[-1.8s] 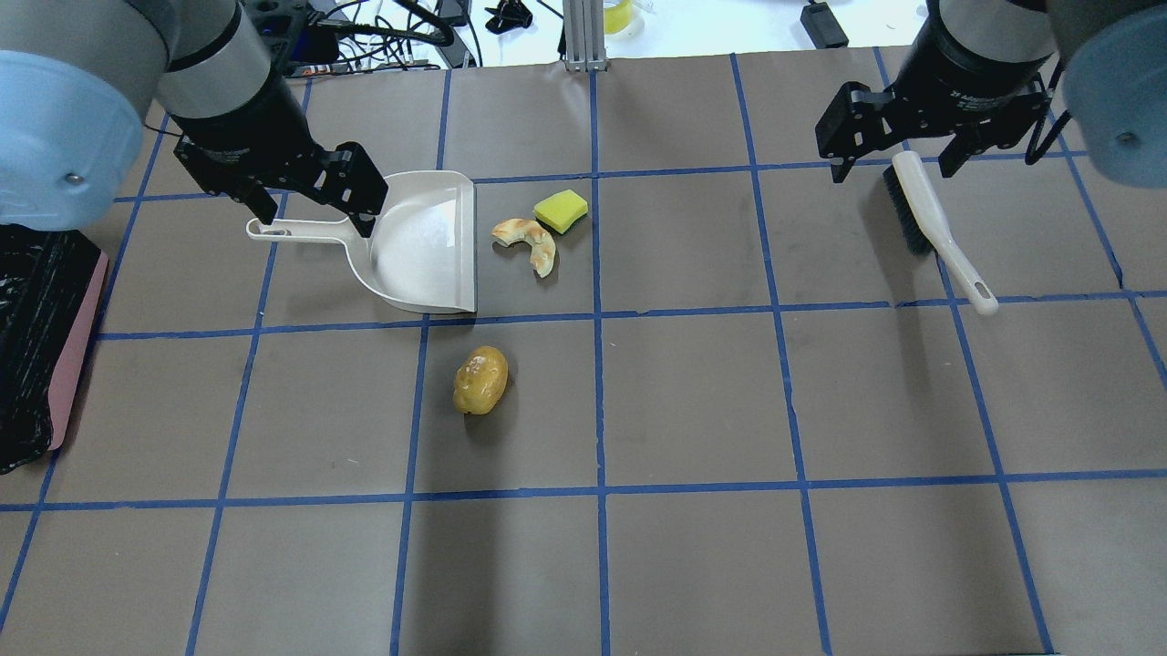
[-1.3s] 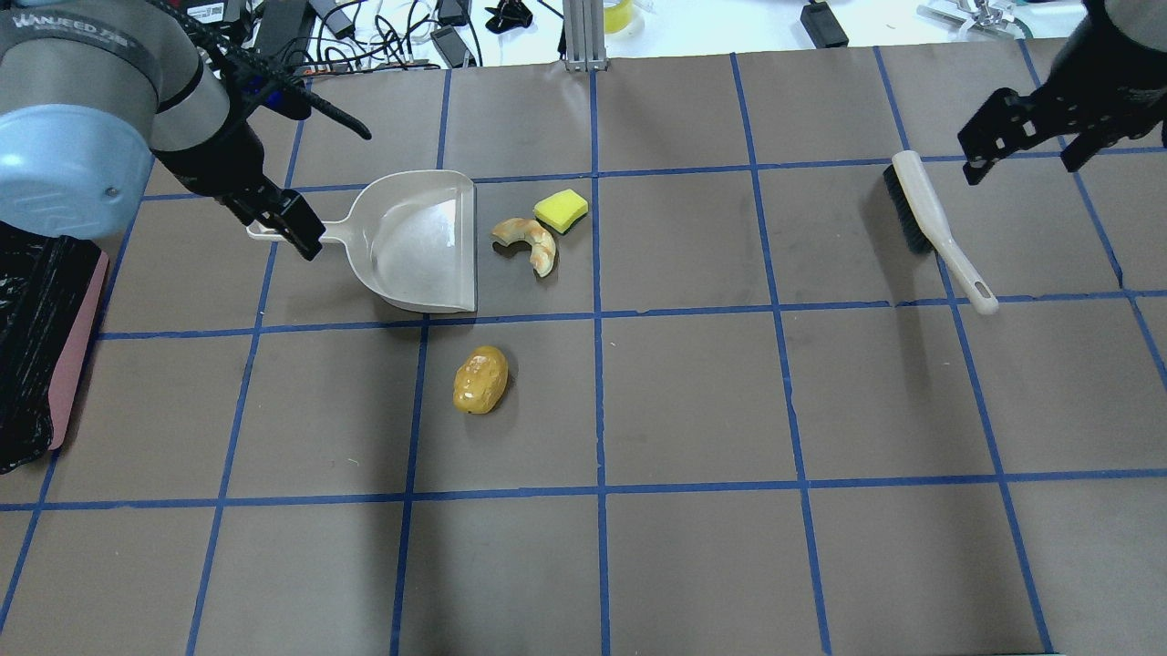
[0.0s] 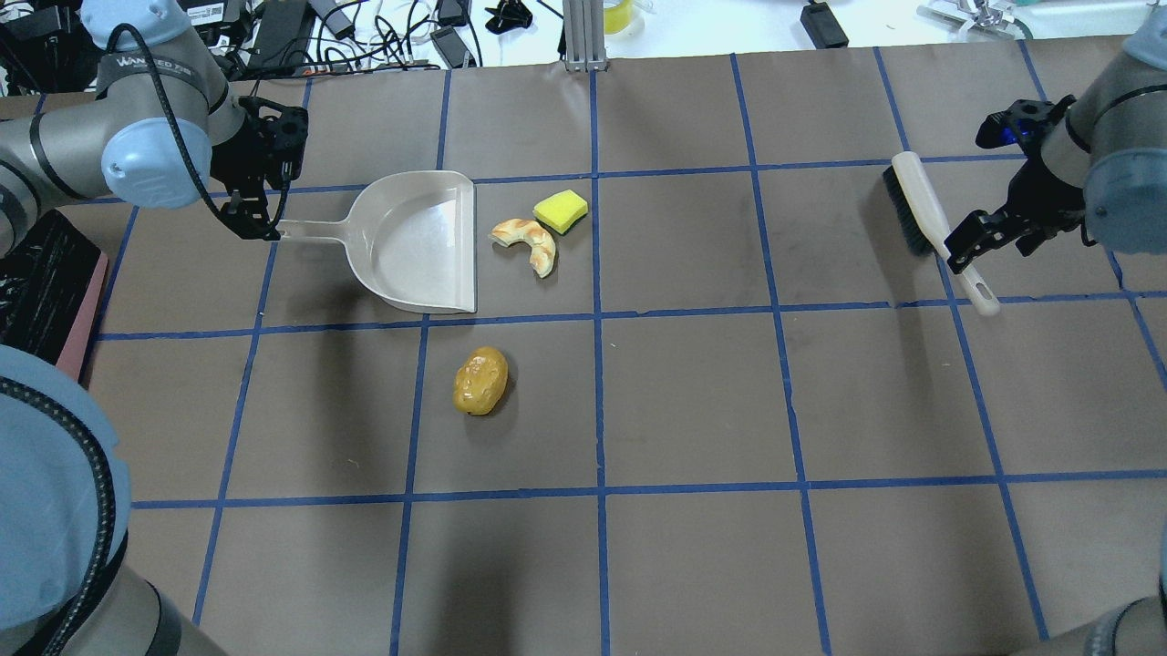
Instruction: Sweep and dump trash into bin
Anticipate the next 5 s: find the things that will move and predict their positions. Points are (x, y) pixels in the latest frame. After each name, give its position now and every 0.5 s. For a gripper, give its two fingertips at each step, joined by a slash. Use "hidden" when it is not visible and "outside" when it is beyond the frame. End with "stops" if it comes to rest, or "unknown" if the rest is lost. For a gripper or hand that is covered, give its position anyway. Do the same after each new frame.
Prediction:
white hand brush with black bristles: (934, 224) (934, 224) (934, 224) (934, 224) (934, 224) (935, 225) (938, 220) (914, 200) (807, 196) (708, 214) (642, 233)
robot's left gripper: (285, 194)/(277, 241) (285, 203)/(278, 242) (279, 213)/(277, 246) (285, 221)/(286, 249) (287, 226)/(287, 249) (287, 227)/(287, 246) (288, 231)/(288, 250) stops
robot's right gripper: (956, 266)/(1020, 250) (943, 272)/(1005, 257) (940, 277)/(1000, 263) (941, 283)/(991, 271) (941, 288)/(984, 278) (948, 282)/(977, 276) (954, 279)/(972, 276) (932, 253)/(952, 253) (805, 248)/(825, 247) (708, 270)/(728, 267) (641, 290)/(660, 286)

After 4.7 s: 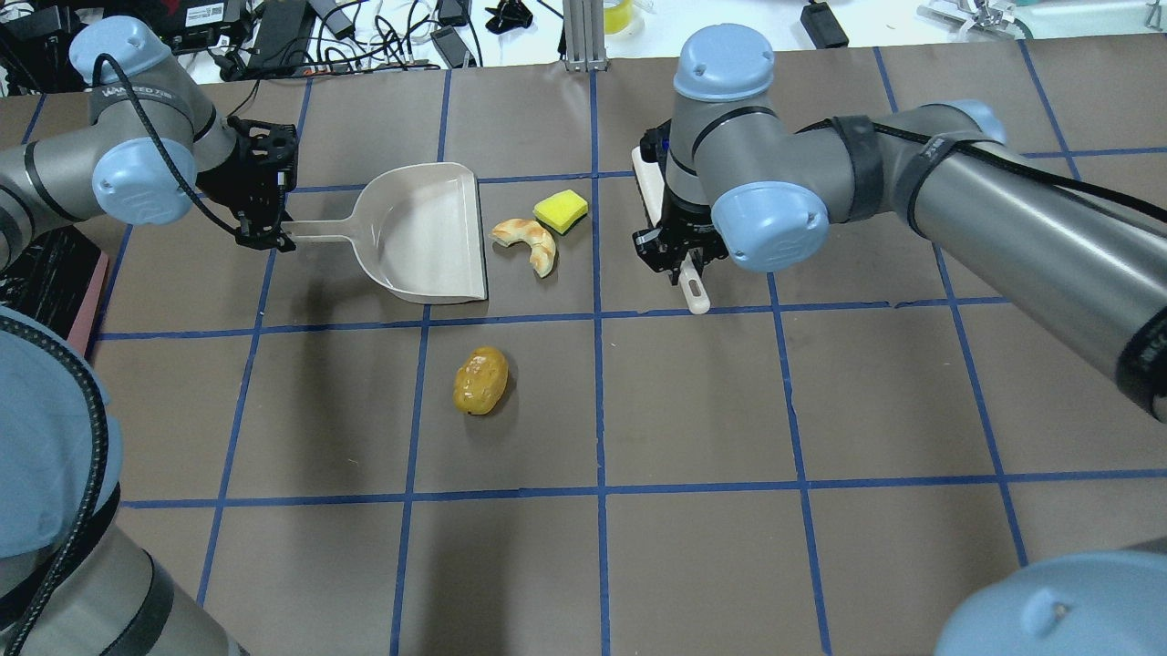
white dustpan: (403, 233) (401, 235) (401, 237) (401, 237) (401, 237) (400, 237) (393, 243) (367, 272) (367, 312) (372, 347) (372, 358)
white hand brush with black bristles: (669, 226) (623, 238) (593, 247) (530, 257) (477, 264) (444, 264) (452, 249) (520, 230) (582, 289) (585, 369) (541, 391)
yellow sponge: (560, 210) (559, 210) (550, 212) (512, 220) hidden hidden hidden (381, 270) (385, 302) (390, 336) (386, 345)
croissant: (527, 242) (527, 242) (525, 243) (488, 259) (438, 271) (408, 273) hidden (367, 315) (370, 349) (375, 386) (373, 396)
robot's left gripper: (295, 234)/(294, 252) (292, 236)/(291, 254) (294, 236)/(292, 254) (293, 235)/(292, 254) (293, 235)/(291, 253) (293, 234)/(291, 253) (284, 230)/(281, 249) (249, 248)/(244, 268) (244, 286)/(238, 307) (247, 324)/(240, 346) (243, 333)/(237, 356)
robot's right gripper: (675, 280)/(694, 276) (629, 294)/(648, 291) (596, 304)/(614, 301) (530, 314)/(549, 313) (475, 321)/(494, 321) (427, 326)/(446, 327) (441, 310)/(461, 310) (518, 294)/(539, 293) (578, 341)/(600, 343) (558, 416)/(579, 421) (517, 452)/(538, 456)

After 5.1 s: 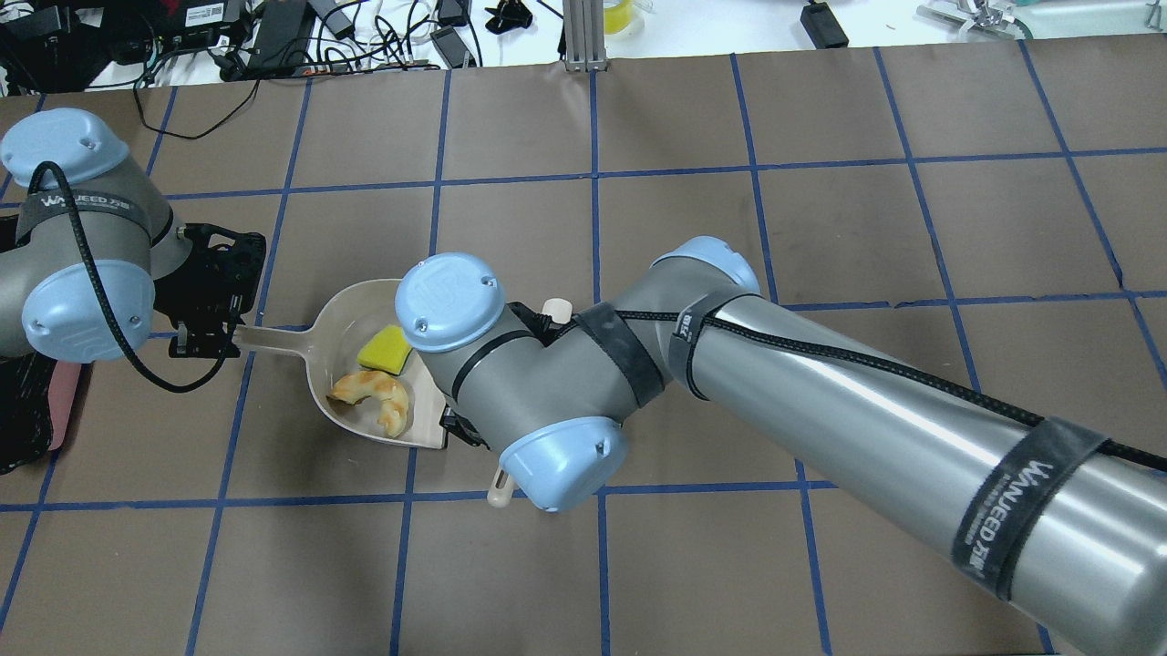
white dustpan: (372, 361) (373, 361) (373, 360) (366, 353) (352, 318) (280, 303) hidden hidden hidden hidden hidden
white hand brush with black bristles: (529, 397) (480, 399) (435, 397) (412, 384) (472, 334) (625, 218) (731, 182) (812, 182) (893, 182) (922, 192) (925, 208)
yellow sponge: (385, 348) hidden hidden hidden (345, 297) (275, 289) hidden hidden hidden hidden hidden
croissant: (372, 399) (368, 400) (365, 401) hidden (367, 350) (293, 346) hidden hidden hidden hidden hidden
golden potato: hidden hidden hidden (410, 307) (391, 273) (320, 254) hidden hidden hidden hidden hidden
robot's left gripper: (243, 335)/(238, 357) (246, 338)/(241, 360) (247, 339)/(242, 362) (244, 335)/(239, 358) (231, 321)/(230, 344) (155, 305)/(151, 329) (26, 305)/(19, 331) outside outside outside outside
robot's right gripper: (509, 454)/(530, 458) (477, 458)/(497, 462) (396, 447)/(415, 453) (386, 438)/(406, 444) (442, 401)/(463, 406) (603, 287)/(628, 290) (816, 200)/(840, 201) (919, 204)/(941, 206) (924, 229)/(945, 230) (924, 251)/(945, 251) (935, 269)/(955, 268)

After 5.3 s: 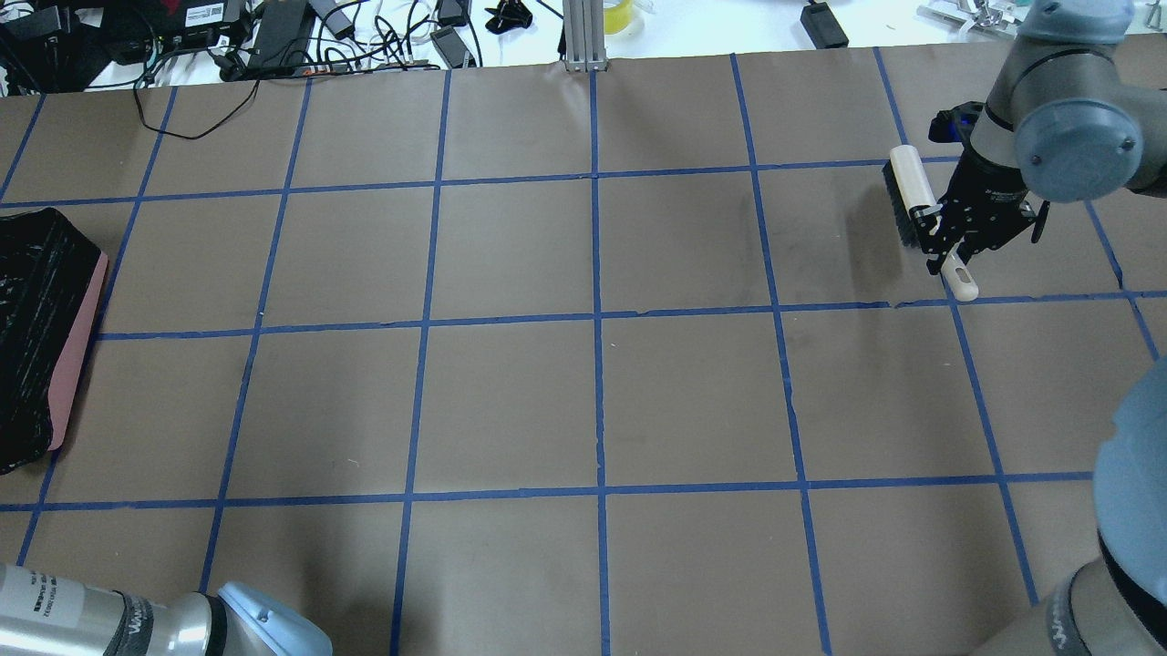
white dustpan: hidden hidden hidden hidden hidden hidden hidden hidden (11, 250) (99, 252) (284, 219)
robot's left gripper: outside outside outside outside outside outside outside outside outside outside (139, 181)/(130, 207)
robot's right gripper: (933, 269)/(954, 269) (936, 264)/(956, 263) (949, 267)/(969, 266) (944, 277)/(964, 276) (937, 279)/(963, 278) (931, 268)/(984, 265) (947, 239)/(1020, 233) (935, 192)/(1022, 185) (844, 189)/(936, 184) (843, 196)/(940, 191) (843, 201)/(940, 194)

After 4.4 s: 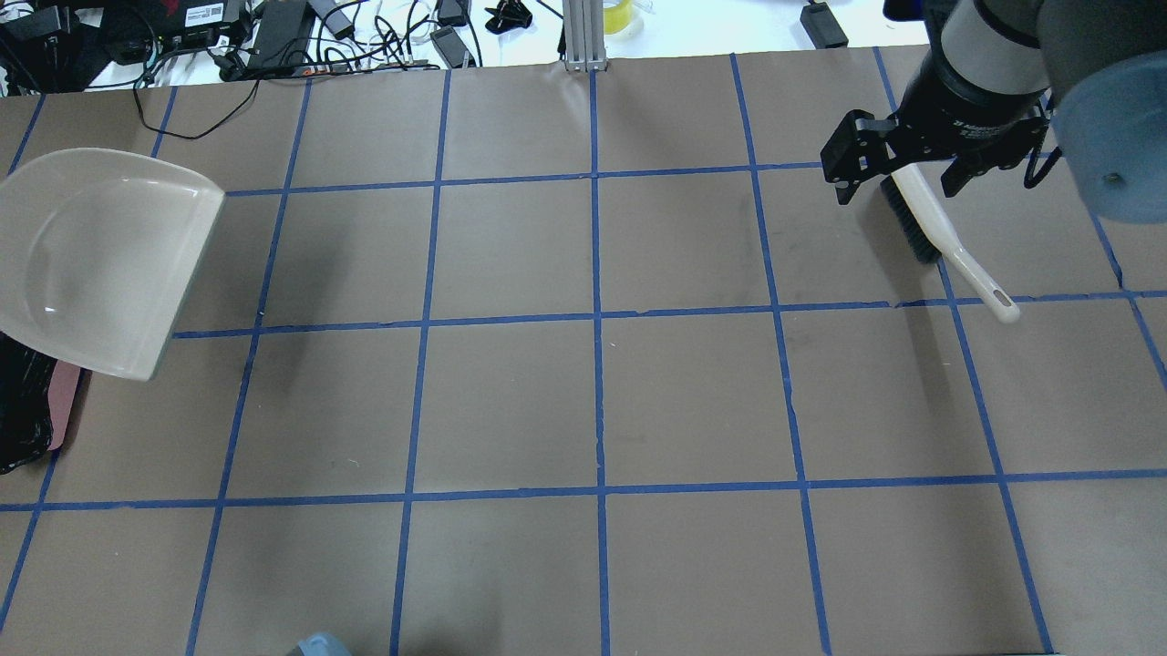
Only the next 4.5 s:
white dustpan: (80, 255) (266, 222) (360, 220) (409, 217) (423, 227) (418, 233) stops
robot's left gripper: outside (119, 178)/(109, 204) (259, 192)/(253, 213) (299, 191)/(294, 209) (313, 199)/(307, 217) (309, 203)/(303, 220) (296, 168)/(286, 204) (314, 152)/(323, 190) (352, 144)/(401, 185) (321, 158)/(402, 181)
robot's right gripper: (843, 196)/(940, 190) (844, 200)/(941, 194) (838, 206)/(932, 200) (835, 220)/(929, 214) stops

